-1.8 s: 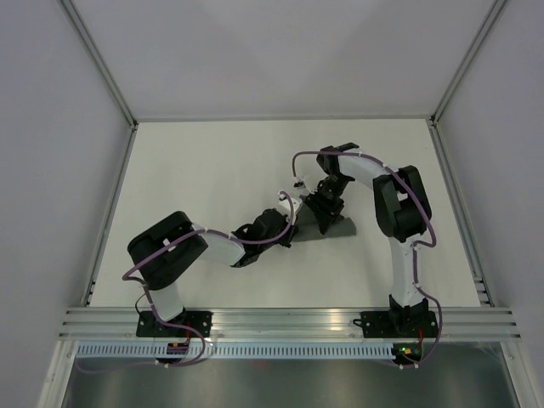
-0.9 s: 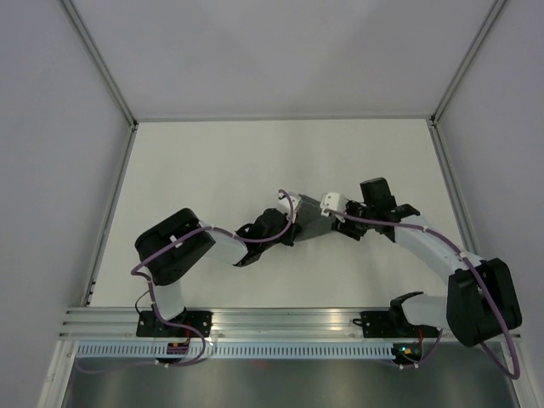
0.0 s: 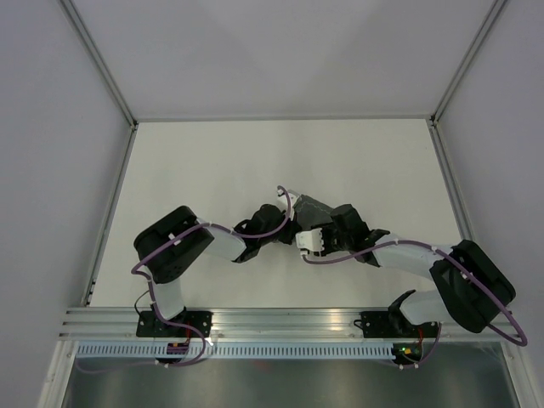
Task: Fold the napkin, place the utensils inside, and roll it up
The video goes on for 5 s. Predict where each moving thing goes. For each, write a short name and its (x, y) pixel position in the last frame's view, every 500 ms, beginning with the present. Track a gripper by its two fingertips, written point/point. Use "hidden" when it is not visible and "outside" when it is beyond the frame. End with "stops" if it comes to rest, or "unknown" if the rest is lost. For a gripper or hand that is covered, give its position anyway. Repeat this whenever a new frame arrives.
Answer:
robot's left gripper: (300, 228)/(301, 228) (293, 227)/(296, 229) (272, 223)/(282, 226) (267, 217)/(285, 226) (285, 231)/(301, 246) (292, 229)/(304, 243) (295, 231)/(300, 237) (300, 234)/(302, 237) (300, 237)/(301, 240) (316, 236)/(317, 238) (314, 237)/(316, 239)
robot's right gripper: (323, 239)/(321, 228) (316, 228)/(316, 228) (315, 226)/(315, 226) (315, 229)/(315, 229) (316, 231)/(316, 231) (316, 232)/(316, 232) (316, 232)/(316, 232) (318, 231)/(318, 227) (330, 215)/(331, 204) (326, 243)/(326, 230) (331, 241)/(331, 228)

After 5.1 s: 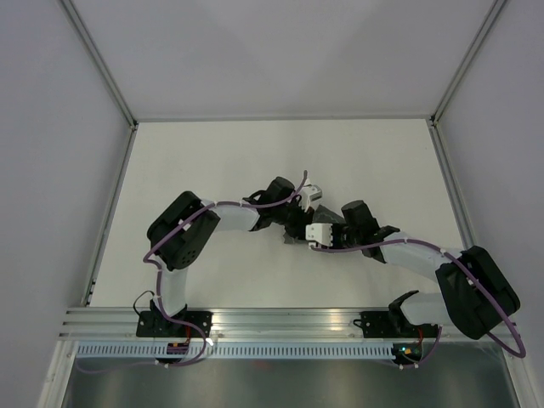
dark grey napkin: (321, 227) (319, 226) (323, 213) (325, 211) (328, 214) (330, 218) (332, 222) (332, 225) stops
robot's left gripper: (313, 237)/(314, 239) (303, 231)/(310, 233) (275, 224)/(284, 222) (289, 215)/(303, 223) (316, 212)/(324, 231) (325, 216)/(326, 235) (325, 214)/(325, 229) (325, 222)/(325, 230) (324, 222)/(326, 235) (322, 220)/(325, 236) (323, 227)/(324, 232)
robot's right gripper: (331, 238)/(331, 232) (328, 232)/(328, 230) (328, 218)/(328, 216) (327, 216)/(327, 215) (329, 219)/(329, 218) (332, 226)/(332, 225) (333, 227)/(333, 227) stops

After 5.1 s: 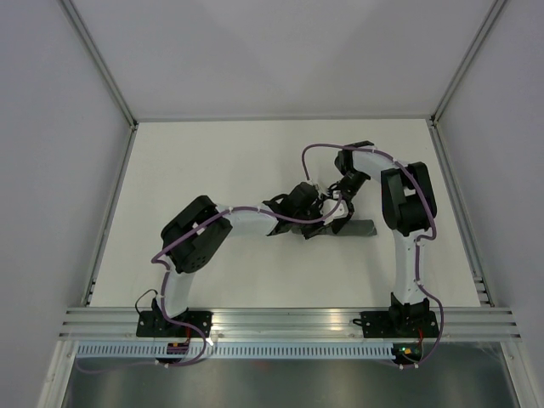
dark grey napkin: (333, 227) (332, 230) (332, 234) (331, 238) (330, 238) (330, 239) (328, 239) (329, 236) (331, 233) stops
robot's left gripper: (323, 228)/(324, 232) (324, 231)/(325, 234) (325, 240)/(326, 243) (325, 244)/(326, 247) (324, 245)/(325, 248) (325, 245)/(325, 247) (322, 242)/(324, 248) (310, 234)/(316, 242) (282, 218)/(295, 224) (295, 213)/(309, 232) (321, 225)/(327, 249)
robot's right gripper: (334, 231)/(334, 230) (337, 225)/(337, 221) (352, 211)/(354, 204) (348, 243)/(349, 230) (338, 253)/(338, 239) (336, 250)/(336, 237) (335, 245)/(334, 238) (332, 243)/(331, 237) (335, 239)/(334, 234) stops

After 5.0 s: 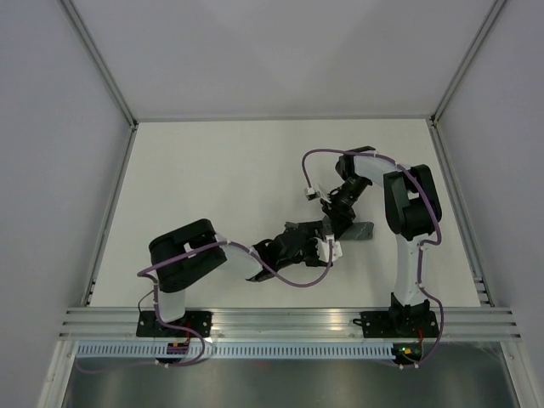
dark grey napkin: (331, 230) (331, 231) (331, 232) (331, 233) (335, 241) (333, 245) (329, 246) (328, 245) (325, 244) (323, 243) (320, 237)
robot's left gripper: (322, 225)/(328, 248) (331, 227)/(334, 246) (330, 231)/(332, 238) (331, 234)/(333, 240) (335, 242)/(337, 247) (332, 246)/(334, 250) (331, 246)/(332, 249) (331, 246)/(332, 249) (329, 245)/(330, 248) (318, 237)/(321, 241) (281, 207)/(289, 207)
robot's right gripper: (334, 237)/(333, 234) (335, 237)/(334, 234) (335, 238)/(334, 234) (338, 234)/(337, 227) (347, 221)/(348, 203) (358, 232)/(360, 218) (348, 255)/(348, 237) (337, 256)/(336, 237) (330, 249)/(330, 239) (327, 245)/(327, 238) (325, 243)/(325, 237)

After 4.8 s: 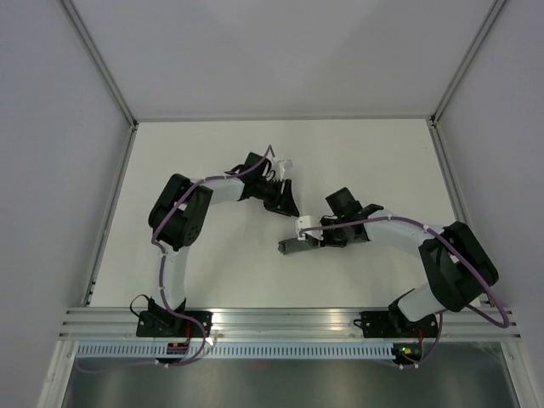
dark grey napkin: (322, 241) (314, 229) (298, 209) (290, 196) (288, 192) (288, 192) (290, 191) (294, 190) stops
robot's left gripper: (292, 215)/(299, 216) (270, 183)/(279, 183) (258, 188)/(267, 187) (260, 207)/(269, 206) (269, 189)/(279, 186) (272, 180)/(281, 175) (278, 175)/(280, 174) (283, 174)/(284, 174) (284, 174)/(285, 174) (284, 171)/(285, 171) (285, 171)/(288, 170)
robot's right gripper: (326, 244)/(325, 237) (314, 233)/(316, 228) (294, 213)/(298, 210) (285, 198)/(290, 197) (284, 194)/(289, 194) (285, 194)/(289, 194) (285, 193)/(290, 193) (286, 193)/(295, 192) (287, 194)/(302, 192) (286, 202)/(303, 198) (287, 207)/(303, 203)

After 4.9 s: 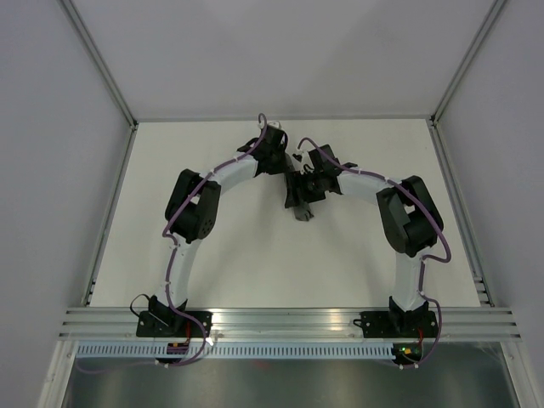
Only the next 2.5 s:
robot's left gripper: (286, 170)/(287, 170) (283, 171)/(290, 170) (285, 171)/(296, 170) (284, 168)/(297, 167) (270, 158)/(283, 155) (231, 184)/(256, 179)
robot's right gripper: (287, 206)/(303, 201) (287, 208)/(303, 204) (289, 209)/(305, 205) (291, 206)/(308, 202) (298, 190)/(315, 185) (360, 151)/(383, 149)

